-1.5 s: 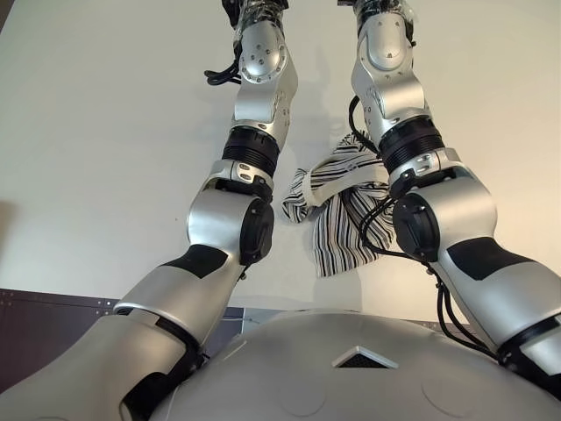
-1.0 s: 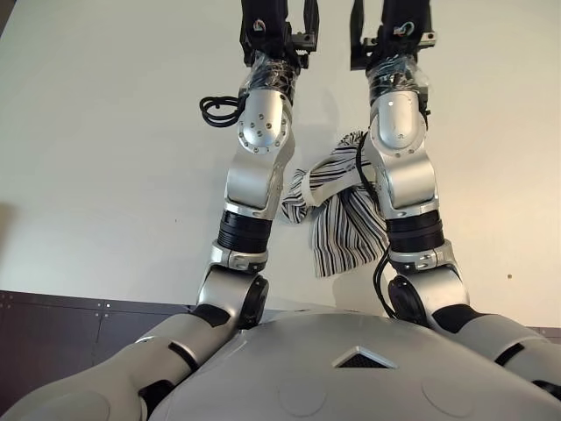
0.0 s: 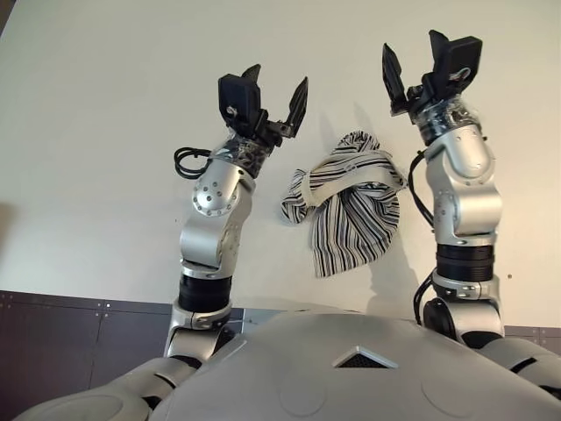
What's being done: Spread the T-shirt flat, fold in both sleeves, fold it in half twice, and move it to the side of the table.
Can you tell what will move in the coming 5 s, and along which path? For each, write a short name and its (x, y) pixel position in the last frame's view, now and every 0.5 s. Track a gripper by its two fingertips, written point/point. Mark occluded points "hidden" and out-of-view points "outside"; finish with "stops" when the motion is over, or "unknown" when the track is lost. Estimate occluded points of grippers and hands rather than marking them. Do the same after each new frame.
striped T-shirt: (349, 203) (347, 186) (346, 169) (359, 148) (382, 155) (365, 178) (360, 178) (356, 172) (353, 163) (350, 154) (343, 149)
left gripper: (259, 64)/(307, 76) (264, 97)/(302, 115) (268, 130)/(298, 154) (237, 141)/(267, 169) (223, 147)/(256, 170) (280, 161)/(305, 189) (283, 175)/(301, 208) (280, 181)/(295, 217) (273, 183)/(288, 219) (266, 185)/(281, 221) (222, 177)/(240, 213)
right gripper: (431, 30)/(385, 43) (422, 75)/(383, 95) (412, 120)/(381, 146) (455, 113)/(421, 141) (441, 111)/(409, 141) (368, 160)/(354, 196) (427, 135)/(405, 166) (453, 117)/(426, 144) (456, 103)/(427, 127) (460, 90)/(428, 110) (419, 113)/(400, 139)

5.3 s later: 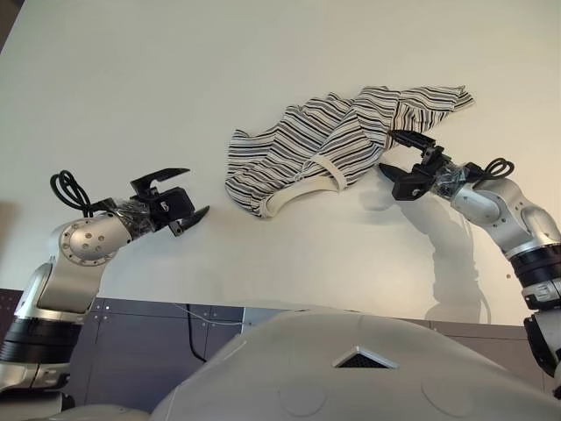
left gripper: (190, 170)/(209, 206) (202, 152)/(216, 176) (215, 133)/(222, 145) (229, 133)/(232, 136) (245, 166)/(246, 170) (252, 170)/(253, 174) (254, 169)/(255, 173) (251, 171)/(253, 175) (259, 174)/(259, 189) (267, 177)/(265, 202) (266, 181)/(264, 194)
right gripper: (387, 132)/(379, 164) (388, 126)/(383, 148) (389, 119)/(387, 133) (390, 128)/(389, 136) (393, 150)/(388, 165) (393, 132)/(389, 153) (385, 121)/(387, 146) (387, 127)/(389, 136) (389, 126)/(391, 132) (389, 124)/(391, 129) (392, 120)/(394, 126)

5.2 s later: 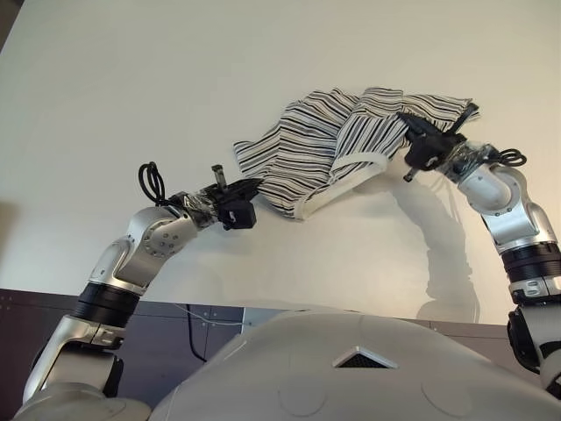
striped T-shirt: (342, 145) (325, 40) (359, 9) (339, 31) (335, 176) (332, 31) (349, 4) (329, 158) (323, 185) stops
left gripper: (263, 179)/(262, 184) (181, 0)/(185, 0) outside (189, 0)/(194, 0) (238, 205)/(239, 215) outside outside (259, 250)/(259, 258) (230, 235)/(237, 253) (251, 253)/(260, 274) (231, 177)/(246, 193)
right gripper: (397, 113)/(399, 119) (447, 0)/(444, 0) outside outside (452, 210)/(451, 219) outside outside (388, 253)/(391, 259) (422, 237)/(416, 255) (394, 164)/(377, 186) (431, 160)/(415, 182)

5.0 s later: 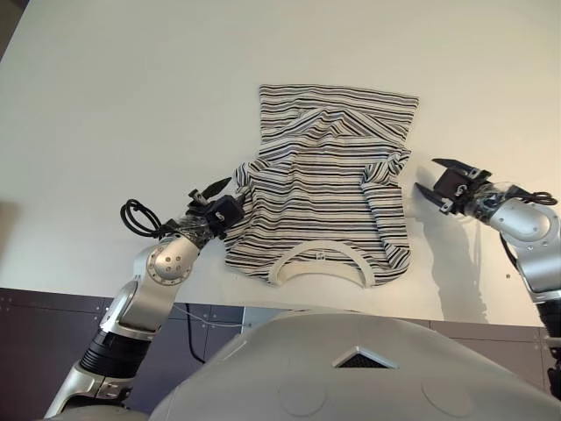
striped T-shirt: (324, 186) (331, 183) (334, 184) (336, 189) (338, 189) (338, 187) (335, 181) (331, 180) (327, 183) stops
left gripper: (231, 177)/(246, 193) (221, 182)/(236, 197) (215, 183)/(230, 198) (212, 183)/(227, 197) (218, 174)/(234, 189) (224, 149)/(241, 167) (265, 192)/(274, 211) (272, 210)/(279, 229) (259, 212)/(266, 232) (238, 193)/(250, 211) (185, 195)/(191, 215)
right gripper: (431, 160)/(415, 182) (442, 162)/(424, 186) (433, 167)/(416, 192) (410, 174)/(395, 199) (444, 160)/(425, 181) (388, 114)/(369, 134) (361, 100)/(344, 122) (384, 113)/(366, 135) (439, 143)/(418, 165) (445, 95)/(420, 121) (466, 120)/(435, 133)

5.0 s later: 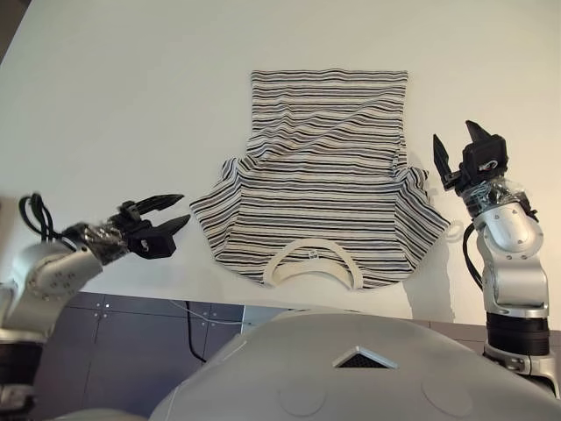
left gripper: (185, 195)/(191, 215) (201, 201)/(200, 220) (196, 203)/(195, 209) (190, 195)/(190, 200) (189, 189)/(190, 195) (247, 205)/(247, 212) (243, 174)/(260, 198) (207, 156)/(231, 184) (245, 160)/(265, 188) (178, 149)/(223, 166) (156, 141)/(206, 154)
right gripper: (466, 120)/(435, 133) (456, 121)/(425, 133) (449, 126)/(418, 139) (450, 134)/(419, 147) (452, 134)/(422, 146) (446, 131)/(416, 143) (447, 129)/(418, 143) (457, 118)/(427, 132) (458, 104)/(428, 121) (466, 194)/(452, 215) (447, 203)/(440, 229)

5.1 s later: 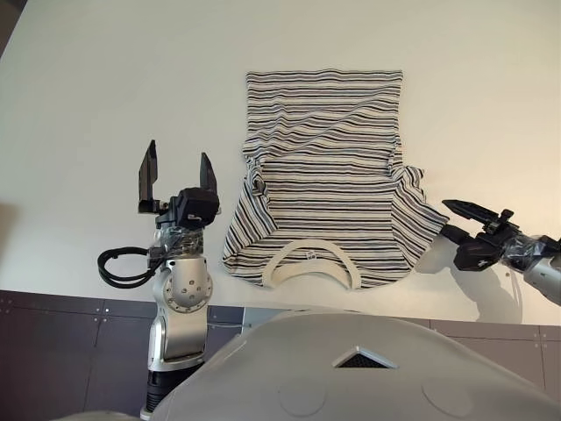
striped T-shirt: (324, 181) (324, 181) (323, 181) (318, 180) (318, 180) (318, 180) (319, 180) (316, 195) (310, 191) (308, 146) (304, 134)
left gripper: (153, 139)/(203, 152) (160, 140)/(208, 153) (161, 144)/(209, 156) (170, 138)/(214, 155) (203, 195)/(220, 234) (234, 220)/(232, 264) (244, 242)/(239, 265) (248, 276)/(247, 282) (242, 232)/(243, 238) (225, 115)/(229, 121) (223, 106)/(228, 112)
right gripper: (442, 201)/(436, 227) (437, 215)/(437, 221) (431, 198)/(431, 205) (377, 198)/(378, 207) (409, 227)/(406, 249) (394, 242)/(397, 269) (385, 251)/(390, 262) (395, 265)/(397, 272) (405, 204)/(404, 213) (388, 94)/(384, 102) (374, 81)/(371, 89)

